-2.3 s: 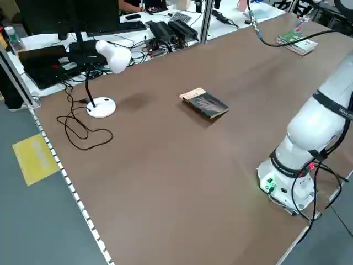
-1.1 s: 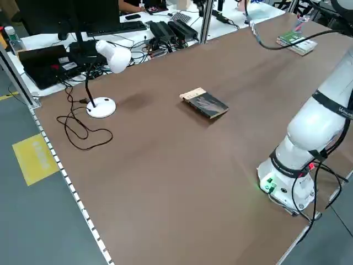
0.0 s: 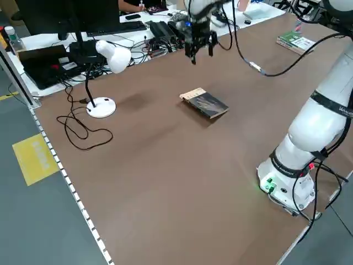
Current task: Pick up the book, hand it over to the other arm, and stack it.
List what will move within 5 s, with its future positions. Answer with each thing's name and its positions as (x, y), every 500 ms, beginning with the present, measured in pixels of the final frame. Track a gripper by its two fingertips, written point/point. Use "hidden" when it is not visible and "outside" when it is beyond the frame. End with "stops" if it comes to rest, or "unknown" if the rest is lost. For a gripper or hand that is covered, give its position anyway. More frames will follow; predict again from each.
left gripper: (194, 64)/(211, 56) (190, 77)/(208, 68) (187, 90)/(205, 81) (184, 102)/(202, 92) (184, 110)/(201, 100) (185, 113)/(201, 102) (186, 115)/(200, 103) (187, 117)/(200, 104) (187, 117)/(200, 105) (187, 116)/(200, 104) (188, 113)/(200, 102)

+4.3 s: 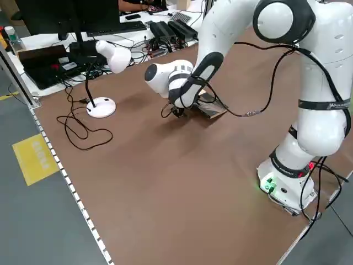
left gripper: (187, 117)/(200, 105) (188, 114)/(200, 103) (189, 112)/(200, 100) (190, 110)/(200, 98) (191, 109)/(201, 98) (193, 108)/(202, 97) (194, 107)/(201, 97) (195, 106)/(200, 98) stops

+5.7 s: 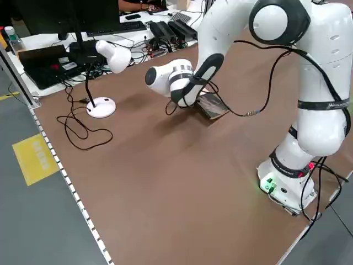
dark paperback book with cream band: (206, 104) (207, 93) (215, 69) (230, 45) (247, 28) (264, 18) (281, 14) (293, 13) (303, 14) (309, 14) (314, 14)
left gripper: (196, 104)/(200, 100) (198, 91)/(201, 87) (206, 66)/(208, 62) (220, 42)/(223, 38) (237, 25)/(239, 20) (253, 15)/(256, 11) (270, 11)/(272, 7) (282, 11)/(284, 6) (292, 11)/(294, 7) (299, 11)/(301, 7) (303, 12)/(305, 7)

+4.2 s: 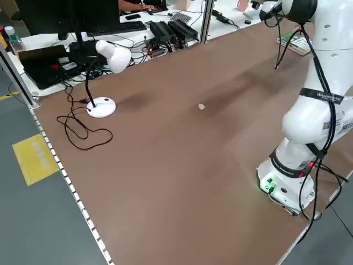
dark paperback book with cream band: (307, 14) (311, 14) (315, 14) (319, 14) (322, 15) stops
left gripper: (296, 11)/(298, 7) (301, 11)/(303, 7) (305, 12)/(307, 7) (309, 12)/(311, 8) (312, 13)/(313, 8) stops

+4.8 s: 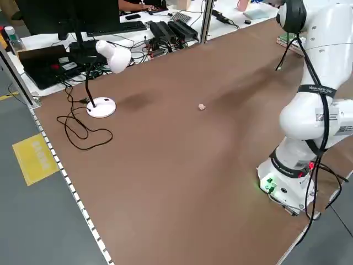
left gripper: (314, 14)/(316, 9) (313, 15)/(316, 8) (313, 17)/(317, 7) (312, 18)/(317, 6) (306, 19)/(311, 7) (299, 19)/(306, 8) (286, 18)/(293, 10) (262, 15)/(268, 14) (237, 17)/(247, 15) (212, 21)/(227, 18) (191, 27)/(212, 24)

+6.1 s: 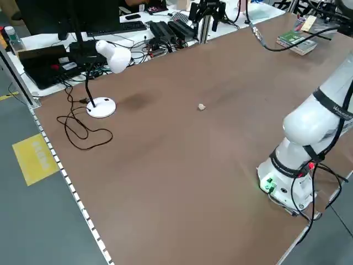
dark paperback book with cream band: (319, 28) (317, 29) (314, 31) (311, 33) (308, 33) (305, 34) (302, 34) (300, 36) stops
left gripper: (195, 33)/(214, 31) (197, 29)/(216, 26) (200, 24)/(219, 21) (202, 19)/(221, 16) stops
right gripper: (326, 23)/(327, 26) (324, 24)/(325, 28) (321, 26)/(322, 29) (319, 27)/(320, 31) (316, 28)/(317, 32) (314, 28)/(315, 32) (311, 28)/(312, 33) (307, 25)/(310, 33) (305, 23)/(308, 33) stops

